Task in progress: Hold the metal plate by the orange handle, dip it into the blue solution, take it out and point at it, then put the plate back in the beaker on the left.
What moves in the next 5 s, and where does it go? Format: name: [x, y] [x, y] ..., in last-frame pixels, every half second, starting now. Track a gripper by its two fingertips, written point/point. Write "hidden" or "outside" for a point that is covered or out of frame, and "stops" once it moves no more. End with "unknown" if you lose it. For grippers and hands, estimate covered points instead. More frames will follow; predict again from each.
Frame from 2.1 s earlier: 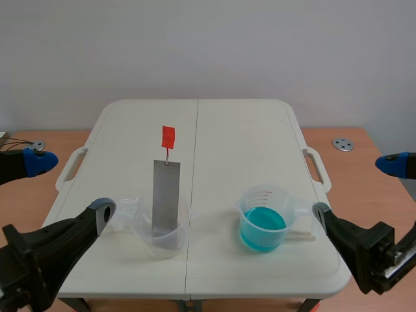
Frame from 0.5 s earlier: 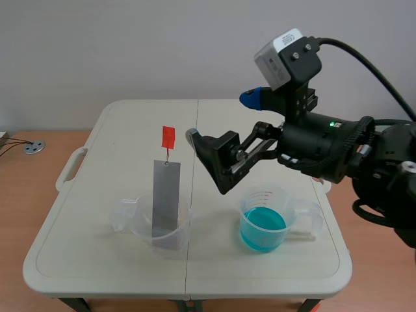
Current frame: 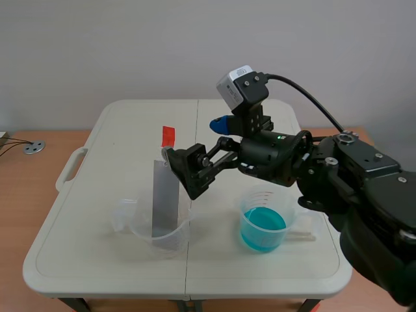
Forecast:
metal plate with orange handle: [166, 196] [166, 196] [166, 196] [164, 196] [158, 196] [151, 189] [143, 182] [155, 151] [171, 115] [241, 88] [285, 85]
robot's left gripper: outside outside outside outside outside outside outside outside outside [13, 180]/[13, 180] [105, 168]/[105, 168]
robot's right gripper: [172, 149]/[215, 127] [149, 146]/[190, 124] [134, 156]/[175, 133] [139, 157]/[163, 143] [147, 153]/[152, 149] [148, 147]/[149, 147] [133, 143]/[134, 142] [120, 110]/[121, 109] [147, 60]/[149, 58] [252, 21]/[253, 20] [299, 16]/[300, 15]

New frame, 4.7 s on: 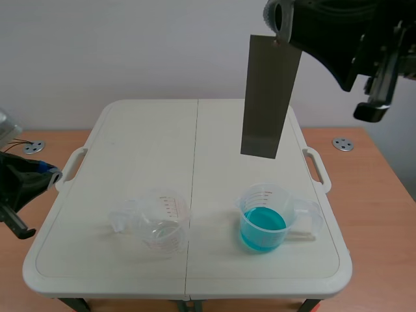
metal plate with orange handle: [269, 77] [296, 91] [291, 94] [290, 94] [290, 94] [289, 94] [286, 96] [279, 114] [273, 137] [264, 166] [261, 180]
robot's left gripper: [55, 175]/[55, 175] [128, 157]/[128, 157] [193, 170]/[193, 170] [221, 167]/[221, 167] [223, 161]/[223, 161] [145, 131]/[145, 131] outside outside outside outside outside
robot's right gripper: [280, 7]/[281, 6] [303, 32]/[304, 31] [303, 34]/[304, 33] [303, 34]/[304, 33] [302, 33]/[303, 32] [302, 34]/[303, 33] [298, 36]/[299, 35] [285, 61]/[286, 60] [275, 99]/[276, 98] [269, 126]/[270, 125] [263, 144]/[264, 143]

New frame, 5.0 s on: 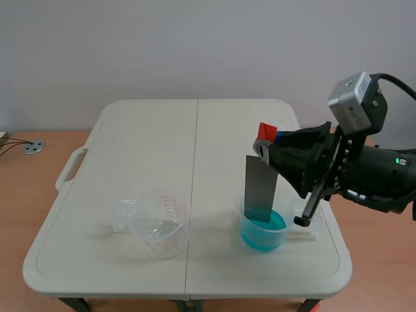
metal plate with orange handle: [261, 180] [268, 197] [268, 197] [268, 197] [268, 197] [270, 190] [273, 182] [275, 175] [281, 153] [281, 136] [281, 126]
robot's left gripper: outside outside outside outside outside outside outside outside outside [30, 176]/[30, 176] [150, 165]/[150, 165]
robot's right gripper: [263, 144]/[264, 143] [269, 163]/[270, 162] [269, 164]/[269, 163] [269, 164]/[269, 163] [269, 164]/[269, 163] [269, 164]/[269, 163] [275, 156]/[275, 155] [281, 141]/[281, 140] [297, 105]/[298, 104] [288, 89]/[289, 87] [289, 77]/[290, 75]

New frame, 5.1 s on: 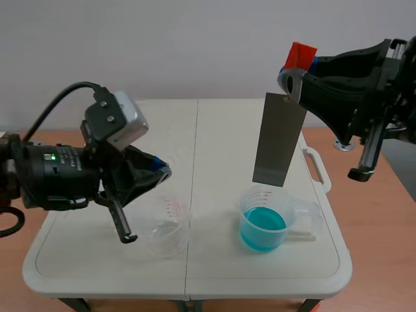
metal plate with orange handle: [281, 125] [282, 122] [283, 125] [283, 125] [281, 117] [267, 106] [207, 110] [145, 129] [122, 138] [128, 158] [140, 181]
robot's left gripper: [167, 173]/[167, 173] [209, 179]/[209, 179] [223, 186]/[223, 186] [222, 186]/[222, 186] [105, 135]/[105, 135] outside outside outside outside outside outside
robot's right gripper: [292, 73]/[293, 71] [293, 72]/[294, 71] [293, 74]/[294, 72] [293, 73]/[294, 72] [293, 73]/[294, 72] [277, 58]/[278, 57] [203, 56]/[203, 55] [126, 74]/[127, 73] [92, 84]/[93, 83] [109, 112]/[110, 111] [125, 138]/[126, 137]

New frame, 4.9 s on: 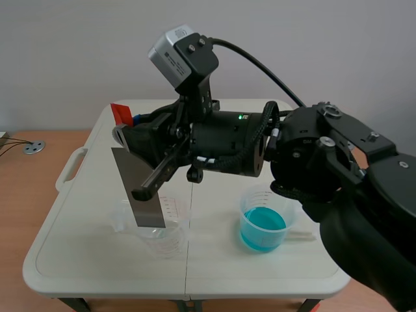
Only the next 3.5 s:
metal plate with orange handle: [138, 176] [148, 202] [158, 200] [169, 197] stops
robot's left gripper: outside outside outside outside outside outside/[50, 264] [0, 104]/[74, 155] [4, 94]/[77, 147]
robot's right gripper: [123, 131]/[124, 130] [135, 163]/[136, 163] [131, 173]/[146, 164] [126, 173]/[172, 149] [181, 146]/[226, 123] [236, 162]/[285, 129] [280, 182]/[337, 145] [290, 208]/[350, 162]

